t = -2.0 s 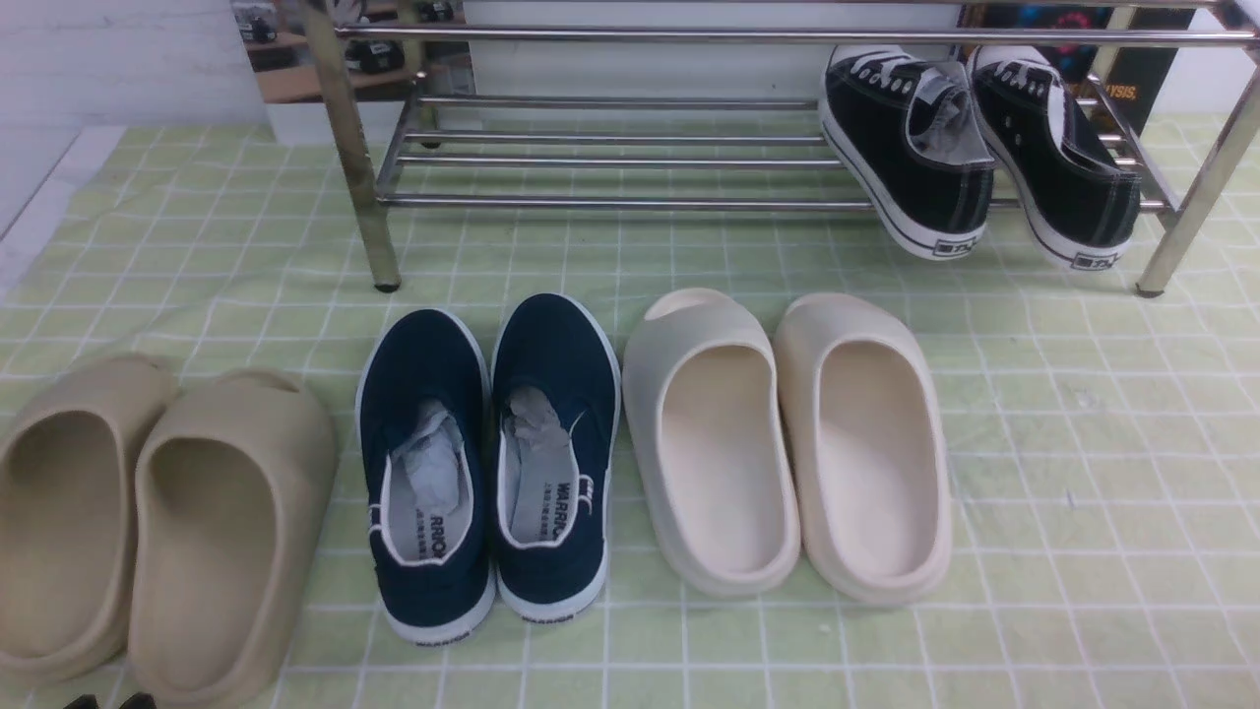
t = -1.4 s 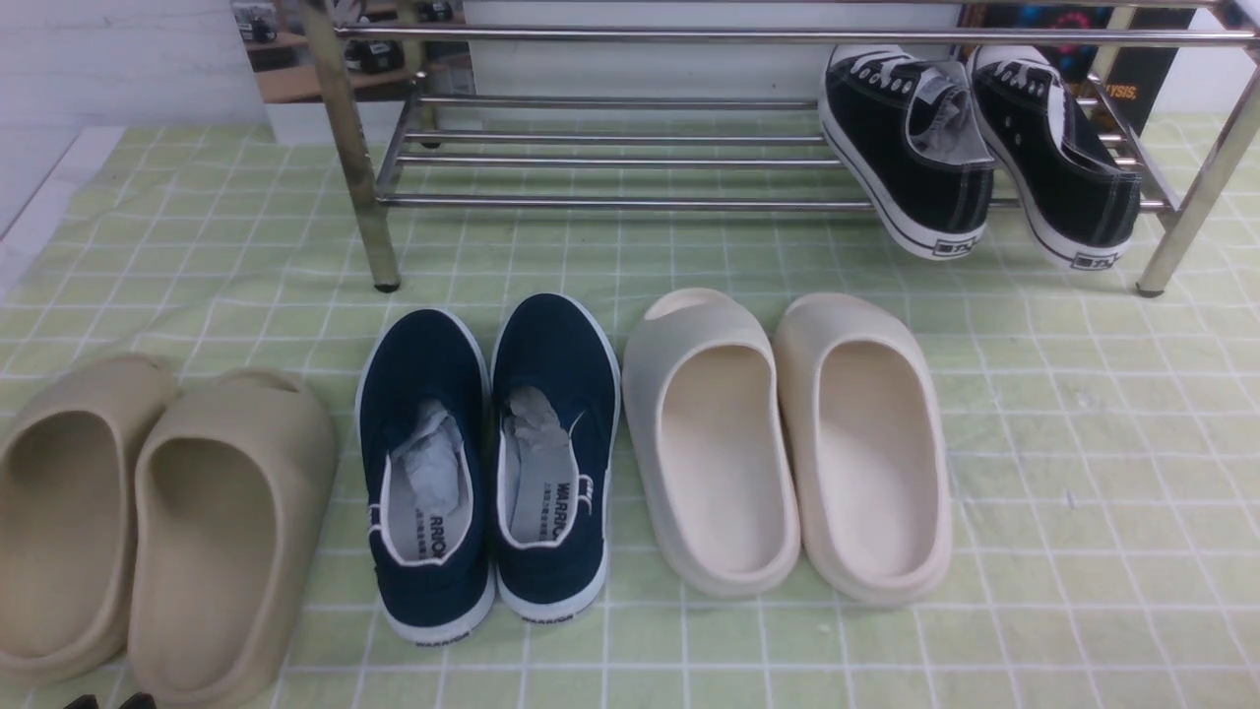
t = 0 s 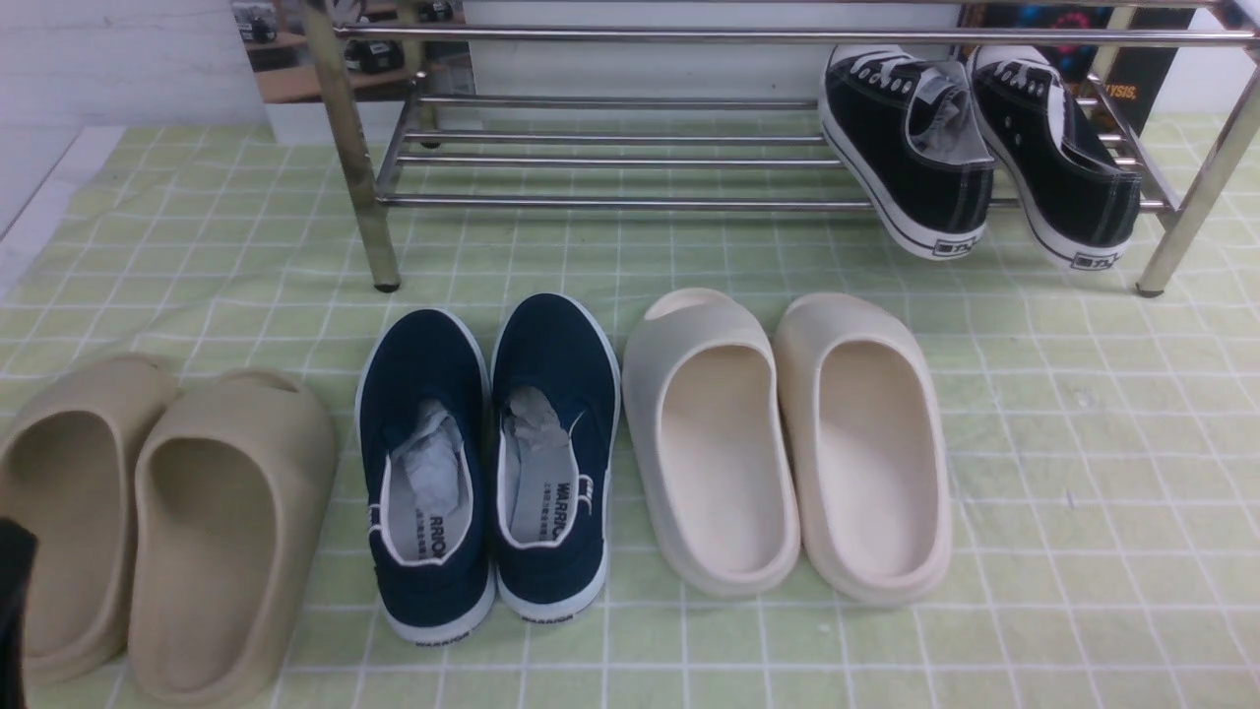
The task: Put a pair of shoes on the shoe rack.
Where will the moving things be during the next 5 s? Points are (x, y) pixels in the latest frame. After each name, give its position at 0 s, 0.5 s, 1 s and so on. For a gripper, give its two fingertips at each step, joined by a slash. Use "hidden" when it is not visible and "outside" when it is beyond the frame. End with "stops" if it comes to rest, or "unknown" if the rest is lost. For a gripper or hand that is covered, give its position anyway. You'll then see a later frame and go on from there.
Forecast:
navy canvas shoe: (425, 475) (425, 475) (425, 475) (425, 475) (428, 457) (443, 367) (458, 278) (487, 228) (521, 189) (548, 157) (550, 156)
robot's left gripper: outside/(5, 532) outside (2, 296)/(2, 296) (320, 478)/(320, 478) (357, 463)/(420, 446) (390, 483)/(393, 482) (407, 269)/(411, 269) (515, 159)/(518, 159) (520, 145)/(529, 145) (465, 107)/(523, 101) (514, 209)/(514, 209)

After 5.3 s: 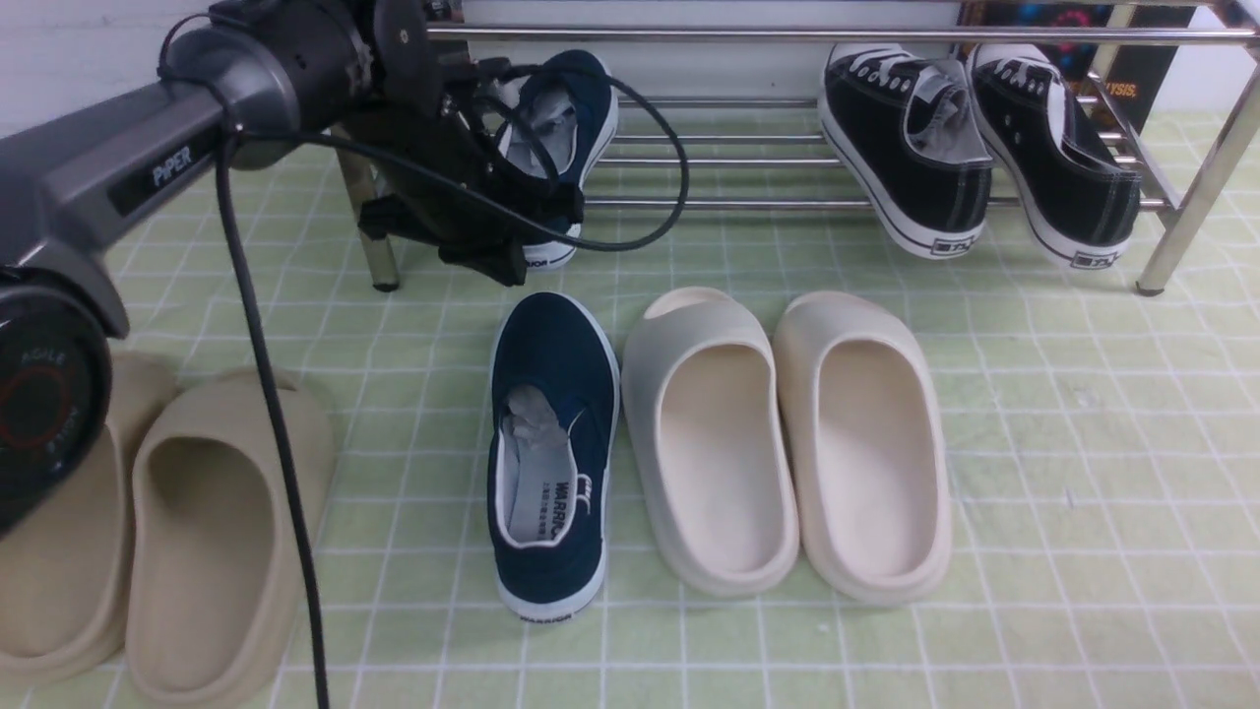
navy canvas shoe: (551, 457) (551, 457) (551, 457) (551, 457) (583, 375) (626, 259) (656, 171) (669, 128) (671, 139) stops
robot's left gripper: (541, 262)/(541, 262) (551, 221)/(551, 221) (496, 360)/(554, 355) (490, 463)/(552, 454) (511, 424)/(512, 424) (642, 197)/(643, 197) (645, 155)/(645, 155) (654, 109)/(656, 109) (635, 79)/(686, 59) (658, 55)/(658, 55) (700, 267)/(700, 267)

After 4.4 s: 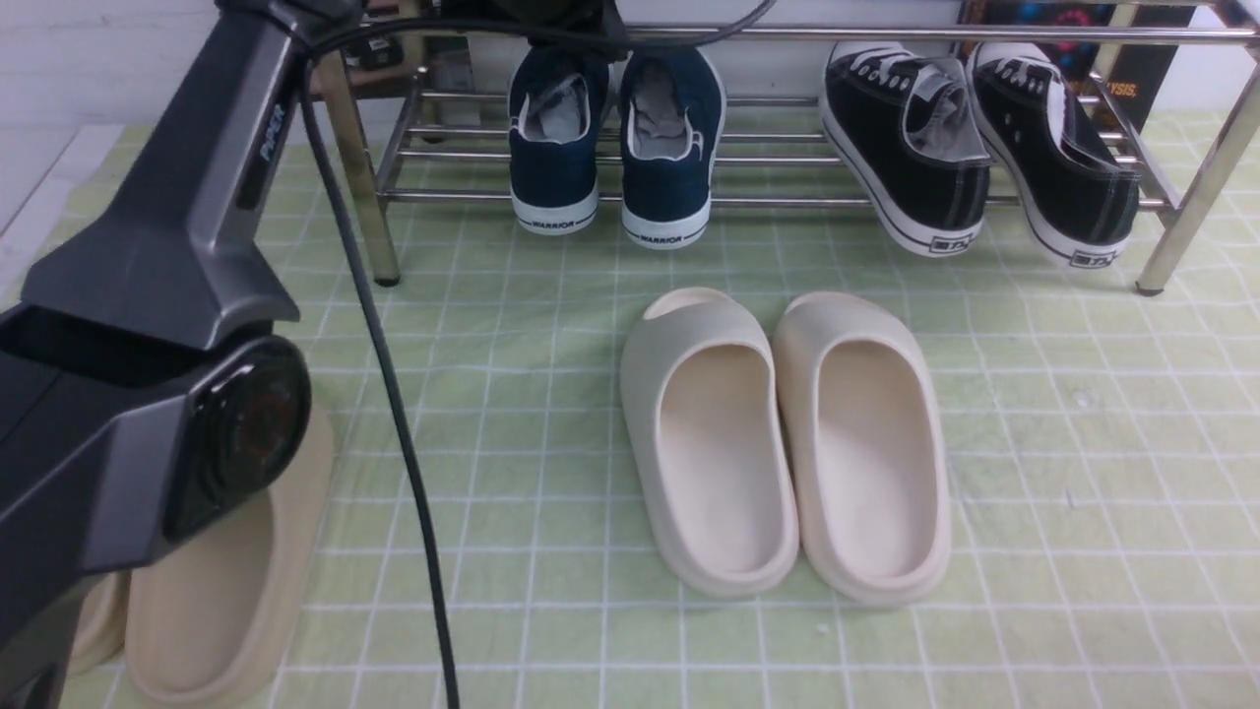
robot's left gripper: (649, 36)/(649, 35) (703, 270)/(703, 270) (715, 196)/(715, 196) (598, 8)/(598, 8) (363, 215)/(363, 215) (333, 622)/(333, 622) (177, 609)/(177, 609) (114, 705)/(115, 705) outside stops

